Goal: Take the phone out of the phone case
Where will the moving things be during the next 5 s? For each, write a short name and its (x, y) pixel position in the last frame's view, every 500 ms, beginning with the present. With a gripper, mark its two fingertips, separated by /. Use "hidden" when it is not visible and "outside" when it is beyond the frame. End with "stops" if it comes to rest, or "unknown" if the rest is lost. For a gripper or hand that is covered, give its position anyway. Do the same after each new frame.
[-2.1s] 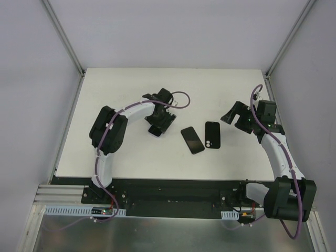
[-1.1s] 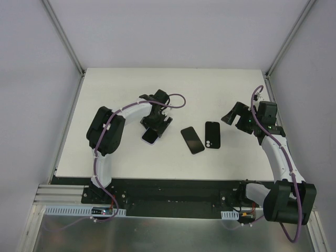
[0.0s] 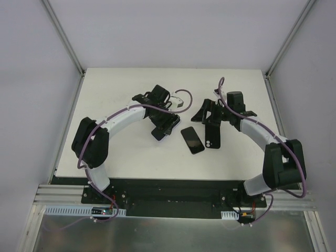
black smartphone: (166, 128) (171, 127) (174, 124) (180, 129) (180, 135) (180, 135) (181, 126) (184, 111) (183, 111) (177, 126) (177, 127)
lavender phone case: (166, 128) (171, 127) (174, 124) (180, 129) (180, 135) (180, 135) (181, 126) (184, 111) (183, 111) (177, 125) (177, 126)
left gripper: (170, 134)/(160, 125) (175, 134)/(165, 125) (177, 131)/(168, 120) (174, 126)/(178, 108) (178, 126)/(176, 121) (183, 129)/(180, 125) (180, 128)/(176, 124) (178, 123)/(175, 120) (174, 125)/(170, 121) (163, 134)/(160, 130) (162, 134)/(159, 129)
right gripper: (191, 120)/(204, 123) (185, 116)/(193, 120) (182, 118)/(186, 122) (185, 126)/(188, 127) (184, 131)/(188, 131) (184, 131)/(188, 132) (186, 124)/(190, 125) (190, 109)/(194, 111) (193, 109)/(197, 107) (193, 124)/(199, 116) (184, 133)/(188, 132)

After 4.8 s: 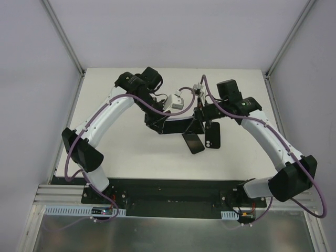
black smartphone: (177, 126) (176, 128) (180, 109) (180, 105) (179, 115) (176, 125) (176, 125) (178, 124) (180, 125) (183, 125) (185, 126)
lavender phone case: (177, 125) (176, 128) (180, 109) (180, 105) (179, 115) (176, 125) (176, 125) (178, 124) (180, 125) (183, 125) (185, 126)
left gripper: (163, 133)/(160, 129) (161, 135)/(159, 129) (166, 119)/(163, 116) (173, 106)/(169, 106) (171, 115)/(168, 113) (169, 124)/(166, 121) (169, 124)/(166, 121) (175, 119)/(172, 116) (178, 115)/(174, 114) (180, 112)/(176, 114) (182, 112)/(177, 116)
right gripper: (185, 132)/(189, 131) (181, 133)/(185, 132) (184, 116)/(188, 117) (184, 112)/(188, 113) (186, 117)/(189, 114) (185, 126)/(188, 120) (182, 132)/(186, 130) (183, 132)/(188, 132) (186, 133)/(190, 133) (189, 134)/(193, 133) (191, 135)/(195, 134)

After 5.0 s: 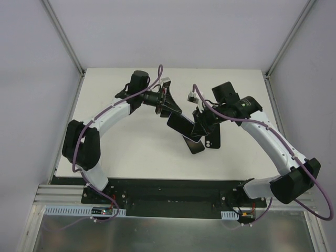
black smartphone: (185, 127) (183, 126) (186, 119) (187, 115) (185, 116) (185, 118) (185, 119) (188, 120) (189, 122) (188, 122) (187, 120)
lavender phone case: (185, 127) (183, 126) (186, 119) (187, 115) (185, 116) (185, 118) (185, 119) (188, 120) (189, 122) (188, 122) (187, 120)
left gripper: (182, 112)/(177, 116) (183, 112)/(176, 115) (172, 107)/(165, 109) (168, 122)/(165, 116) (172, 129)/(171, 120) (171, 123)/(169, 118) (171, 124)/(170, 119) (172, 126)/(171, 121) (170, 130)/(170, 122) (169, 129)/(169, 122) (169, 126)/(169, 120)
right gripper: (191, 135)/(195, 134) (189, 135)/(193, 134) (192, 129)/(196, 128) (192, 126)/(196, 126) (191, 126)/(195, 126) (192, 127)/(196, 127) (191, 129)/(195, 128) (194, 129)/(198, 128) (194, 129)/(198, 128) (193, 129)/(197, 128) (191, 127)/(196, 126)

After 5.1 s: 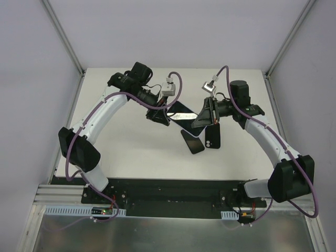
left gripper: (169, 125)/(169, 120) (167, 130)/(165, 114) (163, 116)/(160, 108) (170, 109)/(166, 110) (173, 110)/(169, 111) (173, 110)/(169, 111) stops

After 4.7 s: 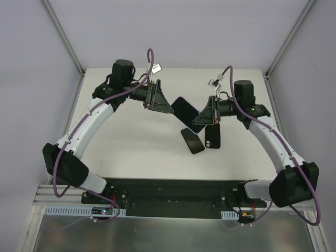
left gripper: (174, 112)/(170, 112) (174, 112)/(170, 112) (174, 112)/(171, 112) (175, 112)/(171, 112) (175, 112)/(171, 112) (175, 112)/(171, 112) (175, 111)/(171, 112) (176, 110)/(172, 111) (176, 110)/(173, 110) (177, 110)/(173, 110) (180, 111)/(177, 111)

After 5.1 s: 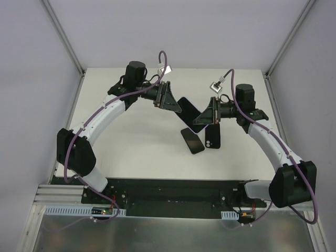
black smartphone: (191, 115) (193, 114) (193, 113) (193, 112) (188, 124) (182, 139) (183, 135) (181, 134) (179, 132) (180, 134) (177, 131)
lavender phone case: (191, 115) (193, 114) (193, 113) (193, 112) (188, 124) (182, 139) (183, 135) (181, 134) (179, 132) (180, 136) (174, 144)
left gripper: (182, 111)/(178, 111) (183, 109)/(180, 110) (187, 108)/(183, 108) (188, 108)/(184, 108) (185, 121)/(181, 119) (181, 137)/(177, 133) (182, 134)/(177, 130) (180, 135)/(175, 130) (178, 133)/(173, 129) (180, 136)/(175, 131) (176, 131)/(171, 126)
right gripper: (193, 123)/(197, 123) (195, 122)/(199, 122) (195, 122)/(199, 122) (195, 122)/(199, 122) (192, 121)/(195, 119) (188, 120)/(190, 115) (185, 124)/(188, 121) (183, 125)/(186, 122) (183, 122)/(186, 120) (189, 117)/(191, 113) (190, 116)/(193, 112)

